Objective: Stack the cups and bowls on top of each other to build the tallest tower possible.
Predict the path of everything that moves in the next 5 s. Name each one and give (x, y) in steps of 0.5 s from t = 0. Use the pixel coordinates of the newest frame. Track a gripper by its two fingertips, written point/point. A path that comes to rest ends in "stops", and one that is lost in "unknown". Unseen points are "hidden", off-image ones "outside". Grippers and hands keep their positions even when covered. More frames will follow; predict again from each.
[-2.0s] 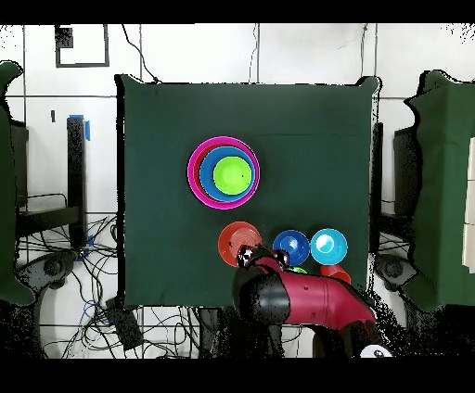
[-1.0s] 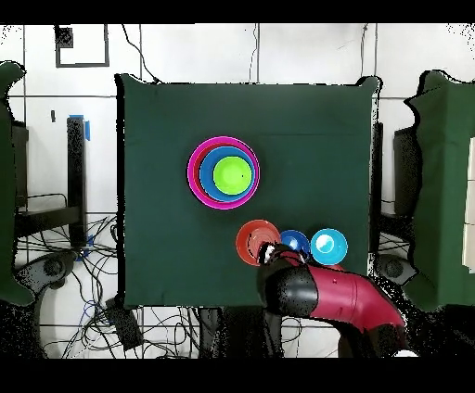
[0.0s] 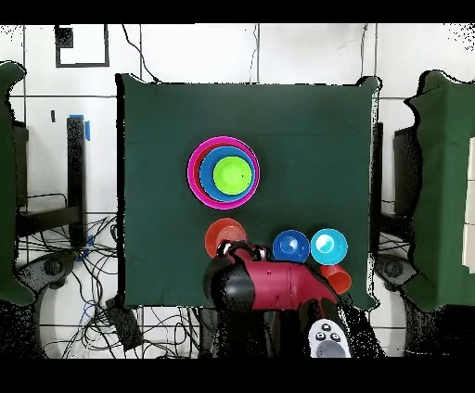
orange bowl: (226, 239) (234, 237) (255, 244) (260, 240) (258, 205) (264, 201) (268, 196) (270, 196) (270, 198) (261, 196) (248, 191)
gripper: (248, 241)/(248, 241) (255, 240)/(255, 240) (279, 249)/(279, 249) (283, 246)/(283, 246) (281, 211)/(281, 211) (287, 199)/(287, 199) (290, 201)/(290, 201) (293, 201)/(293, 201) (293, 204)/(293, 204) (283, 203)/(283, 203) (268, 198)/(268, 198)

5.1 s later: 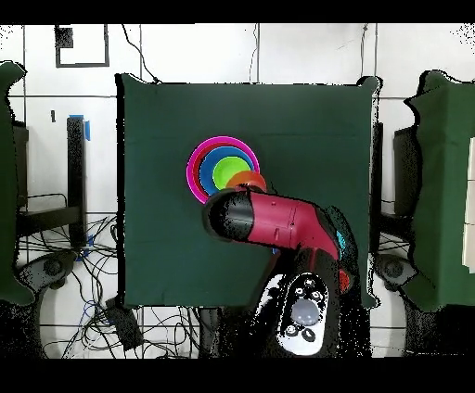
orange bowl: (246, 191) (252, 182) (253, 183) (246, 187) (243, 187) (245, 184) (241, 185) (242, 187) (242, 187) (237, 184) (233, 180)
gripper: (268, 196)/(268, 196) (274, 188)/(274, 188) (277, 190)/(277, 190) (263, 195)/(263, 195) (263, 196)/(263, 196) (264, 193)/(264, 193) (259, 194)/(259, 194) (259, 195)/(259, 195) (259, 195)/(259, 195) (255, 193)/(255, 193) (248, 189)/(248, 189)

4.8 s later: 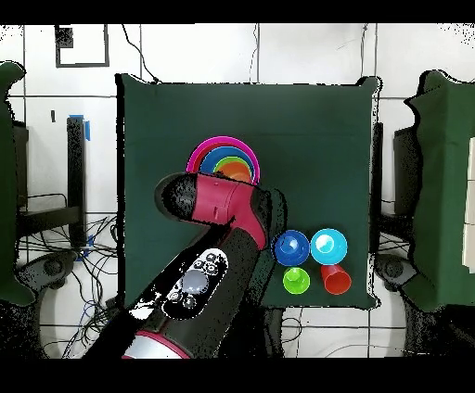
gripper: (249, 190)/(249, 190) (249, 188)/(249, 188) (251, 186)/(251, 186) (252, 186)/(252, 186) (252, 186)/(252, 186) (252, 186)/(252, 186) (250, 184)/(254, 188) (248, 181)/(259, 191) (249, 181)/(261, 191) (273, 166)/(283, 178) (332, 184)/(340, 196)

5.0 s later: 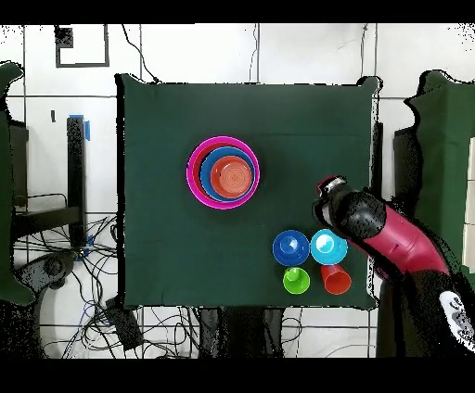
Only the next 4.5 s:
gripper: (332, 184)/(340, 197) (301, 179)/(315, 188) (287, 167)/(301, 175) (304, 168)/(317, 177) (300, 163)/(314, 171) (290, 157)/(305, 163) (282, 151)/(296, 157) (261, 170)/(274, 175) (256, 175)/(270, 179) (270, 173)/(284, 178)

